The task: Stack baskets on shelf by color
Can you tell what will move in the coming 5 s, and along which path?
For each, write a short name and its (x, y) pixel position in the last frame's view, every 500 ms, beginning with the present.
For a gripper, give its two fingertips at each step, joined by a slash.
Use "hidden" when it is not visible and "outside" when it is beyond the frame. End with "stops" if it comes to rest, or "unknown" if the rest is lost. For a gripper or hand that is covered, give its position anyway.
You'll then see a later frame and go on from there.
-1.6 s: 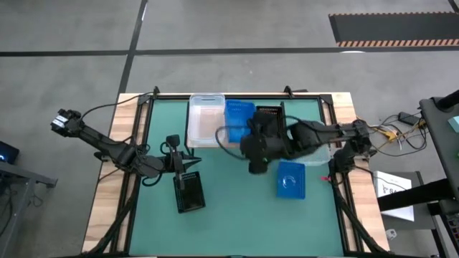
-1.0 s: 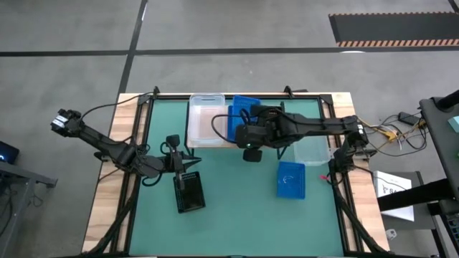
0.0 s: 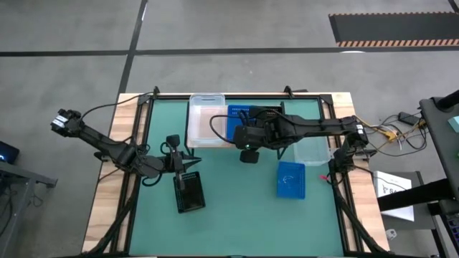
robot's left gripper: (201, 159)/(201, 159) (201, 159)/(201, 159) (201, 159)/(201, 159) (202, 159)/(202, 159) (205, 160)/(205, 160) (215, 190)/(215, 190) (221, 199)/(221, 199) (220, 194)/(220, 194) stops
robot's right gripper: (242, 134)/(243, 129) (241, 150)/(241, 147) (246, 180)/(246, 178) (240, 181)/(239, 180) (259, 156)/(259, 156) (269, 158)/(269, 158) (276, 188)/(274, 182) (274, 161)/(275, 157) (277, 147)/(277, 147) (280, 143)/(280, 143) (276, 151)/(277, 150)

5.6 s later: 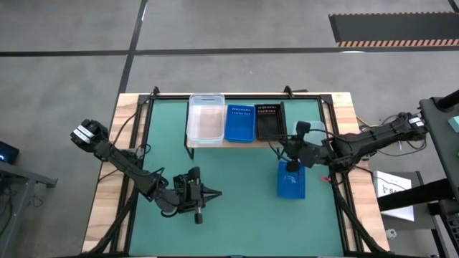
black plastic basket: (189, 192) (189, 192) (189, 192) (189, 192) (189, 192) (189, 192) (192, 193) (207, 196) (221, 198) (235, 192) (247, 150)
robot's left gripper: (221, 193)/(221, 193) (221, 193)/(221, 193) (214, 204)/(214, 204) (188, 201)/(188, 201) (191, 191)/(191, 191) stops
robot's right gripper: (279, 141)/(279, 140) (268, 155)/(268, 154) (260, 163)/(260, 163) (238, 184)/(238, 183) (219, 202)/(217, 195) (201, 212)/(198, 203) (193, 212)/(191, 205) (198, 210)/(198, 210) (232, 217)/(232, 217) (247, 210)/(247, 210) (249, 167)/(249, 167)

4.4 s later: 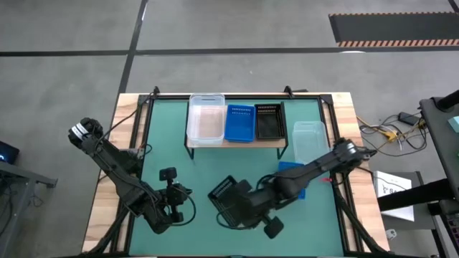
black plastic basket: (232, 201) (245, 159) (260, 126) (272, 116) (271, 118) stops
robot's left gripper: (191, 192)/(191, 192) (191, 192)/(191, 192) (191, 192)/(191, 192) (192, 191)/(192, 191) (192, 190)/(192, 190) (192, 190)/(192, 190) (194, 190)/(194, 190) (209, 205)/(209, 205) (211, 209)/(211, 209) stops
robot's right gripper: (246, 217)/(246, 217) (247, 174)/(247, 174) (264, 142)/(264, 142) (276, 131)/(276, 131) (272, 135)/(272, 135) (270, 137)/(270, 135) (271, 155)/(270, 149) (280, 195)/(279, 189) (289, 212)/(288, 203) (292, 205)/(292, 200) (290, 202)/(290, 197)

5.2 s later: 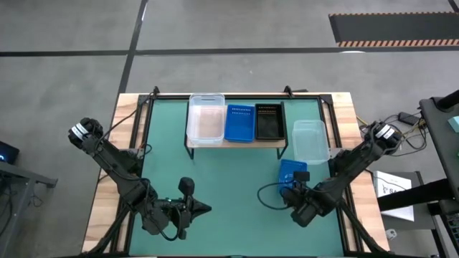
blue plastic basket: (292, 178) (278, 182) (264, 185) (253, 160) (244, 116) (241, 111) (240, 116) (240, 120) stops
robot's left gripper: (211, 209)/(211, 209) (211, 209)/(211, 209) (205, 194)/(205, 194) (195, 184)/(195, 184) stops
robot's right gripper: (290, 199)/(290, 192) (288, 199)/(288, 197) (272, 211)/(272, 211) (251, 175)/(251, 175) (238, 129)/(238, 129) (237, 129)/(237, 129) (238, 130)/(238, 128) (233, 128)/(235, 123) (232, 138)/(232, 138) (246, 144)/(246, 144) (249, 140)/(249, 140)

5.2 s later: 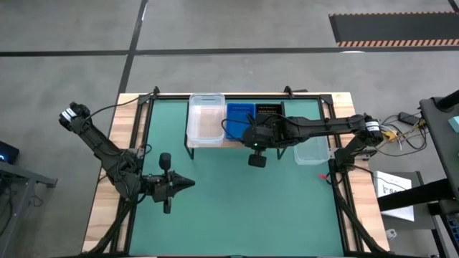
clear plastic container: (311, 142) (311, 142) (311, 142) (311, 142) (311, 142) (311, 142) (311, 142) (302, 155) (266, 193) (265, 189) (268, 184)
robot's left gripper: (194, 183)/(194, 183) (194, 183)/(194, 183) (194, 183)/(194, 183) (194, 183)/(194, 183) (194, 183)/(194, 183) (194, 183)/(194, 183) (194, 183)/(194, 183) (194, 183)/(194, 183) (194, 183)/(194, 183) (195, 183)/(195, 183) (203, 189)/(203, 189)
robot's right gripper: (249, 140)/(249, 140) (252, 156)/(252, 156) (275, 177)/(275, 177) (297, 165)/(297, 165) (300, 163)/(304, 159) (297, 160)/(303, 155) (297, 159)/(299, 157) (299, 168)/(299, 168) (279, 213)/(279, 213) (284, 210)/(284, 210) (291, 204)/(289, 198)

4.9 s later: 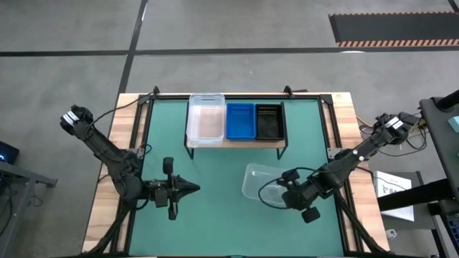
clear plastic container: (268, 184) (268, 184) (268, 184) (268, 184) (262, 187) (257, 191) (242, 171) (219, 137) (196, 102) (202, 105) (205, 109)
robot's left gripper: (199, 188)/(199, 188) (226, 198)/(226, 198) (229, 188)/(229, 188) (245, 184)/(237, 187) (246, 187)/(242, 188) (242, 205)/(242, 205) (229, 216)/(229, 216) (217, 189)/(217, 189) (199, 126)/(199, 126) (214, 119)/(214, 119) (217, 126)/(217, 126)

